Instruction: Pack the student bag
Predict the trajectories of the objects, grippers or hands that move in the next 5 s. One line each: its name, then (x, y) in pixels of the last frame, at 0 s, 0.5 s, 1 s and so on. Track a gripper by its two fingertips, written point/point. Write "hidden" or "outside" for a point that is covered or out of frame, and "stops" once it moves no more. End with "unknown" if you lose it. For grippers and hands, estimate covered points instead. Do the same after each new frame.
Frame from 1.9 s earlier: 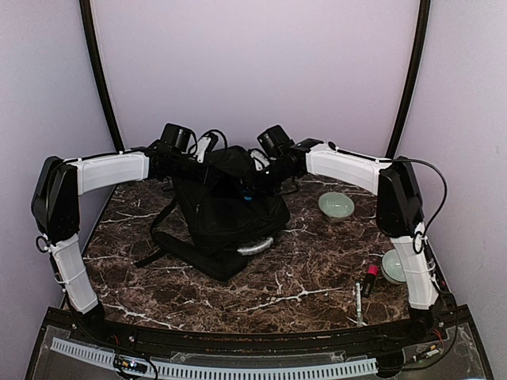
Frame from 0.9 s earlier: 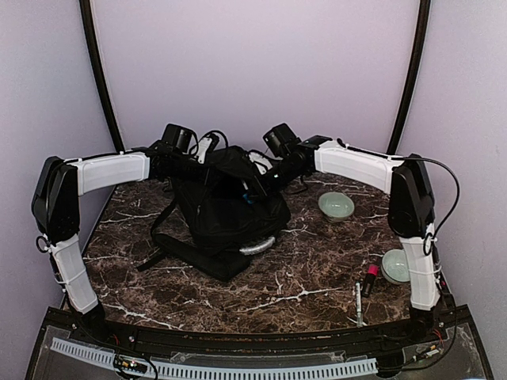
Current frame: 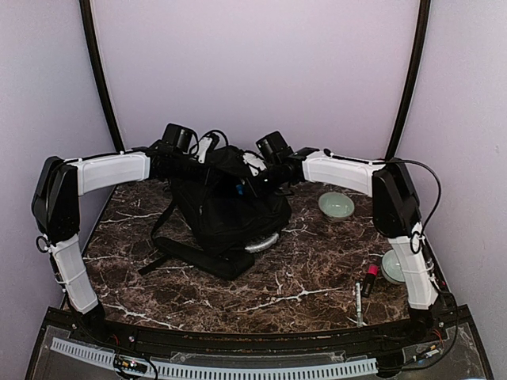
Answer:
pink-capped black highlighter: (369, 280) (369, 280) (369, 280) (369, 280) (369, 280) (369, 280) (340, 260) (328, 253) (311, 228) (281, 202) (258, 201)
white pen: (359, 305) (359, 305) (359, 305) (359, 305) (359, 305) (358, 304) (345, 305) stops
robot's right gripper: (244, 191)/(245, 191) (265, 178)/(270, 173) (324, 164)/(339, 155) (350, 252)/(349, 235) (371, 285)/(360, 264) (374, 281)/(364, 265) (339, 263)/(336, 255) (336, 262)/(336, 251) (337, 258)/(338, 251) (287, 208)/(290, 204) (258, 212)/(263, 211)

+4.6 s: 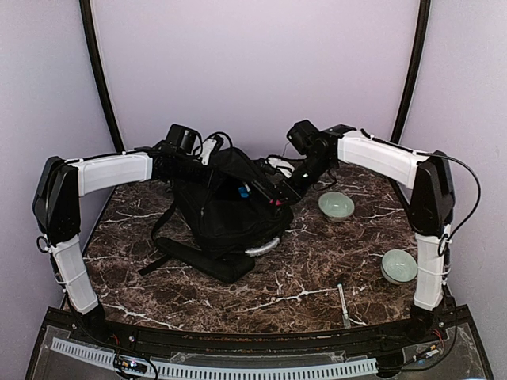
pink-capped black highlighter: (269, 195) (254, 203) (242, 193) (241, 192) (238, 190) (235, 188) stops
white pen: (344, 306) (344, 306) (344, 306) (344, 306) (344, 306) (344, 306) (344, 306) (344, 306) (344, 306) (344, 306) (318, 302)
robot's right gripper: (274, 207)/(277, 204) (254, 213)/(259, 212) (240, 200)/(246, 200) (240, 197)/(253, 194) (254, 201)/(255, 200) (247, 203)/(247, 203) (243, 200)/(248, 198) (289, 233)/(292, 225) (352, 293)/(344, 265) (352, 301)/(339, 270) (327, 304)/(317, 272)

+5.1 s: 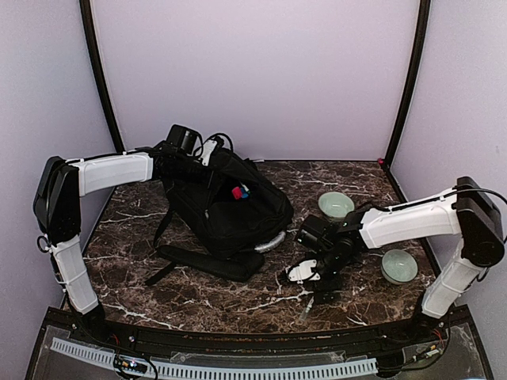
white pen: (312, 301) (303, 295) (299, 282) (305, 276) (294, 255) (257, 213) (255, 202) (256, 202) (256, 203) hidden hidden
robot's right gripper: (317, 302)/(311, 270) (303, 301)/(303, 270) (295, 283)/(297, 267) (302, 282)/(303, 279) (282, 231)/(283, 229) (251, 208)/(252, 207) (245, 199)/(253, 196) (269, 207)/(271, 205) (268, 226)/(269, 224) (257, 206)/(257, 205) (253, 204)/(253, 203)

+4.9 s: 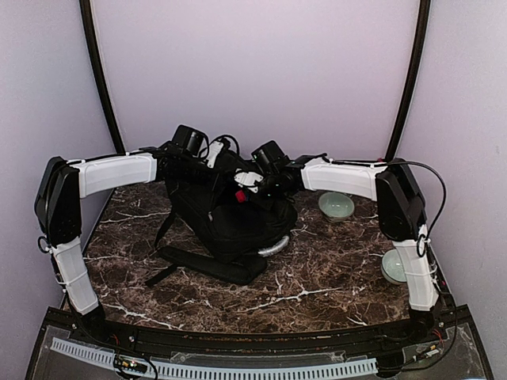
pink-capped black highlighter: (236, 189) (237, 190) (238, 191) (243, 193) (244, 193) (244, 193) hidden (245, 195) hidden hidden hidden
robot's left gripper: (227, 182)/(228, 183) (228, 183)/(229, 183) (228, 182)/(229, 183) (230, 185)/(233, 186) (223, 193)/(242, 205) (173, 203)/(197, 202) (179, 227)/(196, 214) (195, 230)/(207, 217) (200, 223)/(207, 216) (201, 224)/(207, 218) (204, 224)/(208, 220)
robot's right gripper: (251, 199)/(252, 198) (262, 202)/(262, 201) (255, 198)/(255, 198) (258, 213)/(267, 195) (271, 219)/(283, 195) (249, 181)/(261, 164) (246, 210)/(253, 203) (253, 211)/(259, 205) (227, 224)/(229, 219) (220, 232)/(223, 225) (216, 239)/(220, 230)

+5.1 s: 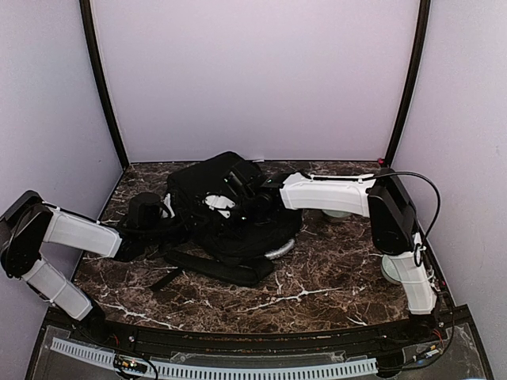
robot's left gripper: (204, 224)/(208, 220) (201, 233)/(208, 225) (205, 244)/(215, 232) (204, 258)/(215, 241) (208, 255)/(218, 239) (214, 243)/(220, 232) (218, 236)/(220, 233) (219, 229)/(220, 228) (220, 233)/(221, 232) stops
robot's right gripper: (217, 235)/(219, 230) (220, 221)/(220, 221) (222, 217)/(223, 217) (232, 220)/(233, 219) (237, 230)/(238, 229) (235, 232)/(236, 231) (241, 228)/(243, 223) (227, 236)/(227, 224) (222, 238)/(223, 225) (225, 237)/(226, 232) (227, 228)/(229, 224)

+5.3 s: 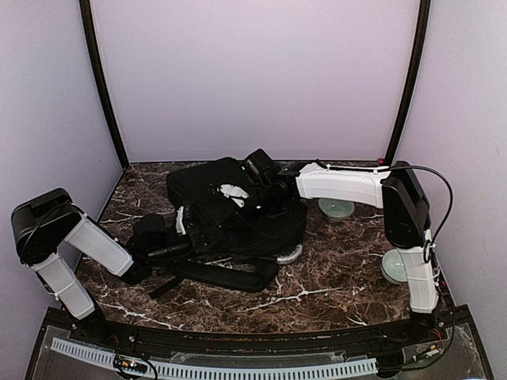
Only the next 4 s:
robot's right gripper: (228, 227)/(229, 225) (224, 234)/(228, 225) (224, 235)/(225, 234) (237, 228)/(237, 228) (236, 233)/(239, 228) (228, 239)/(230, 232) (229, 233)/(229, 233) (240, 222)/(240, 221) (241, 217)/(244, 210)

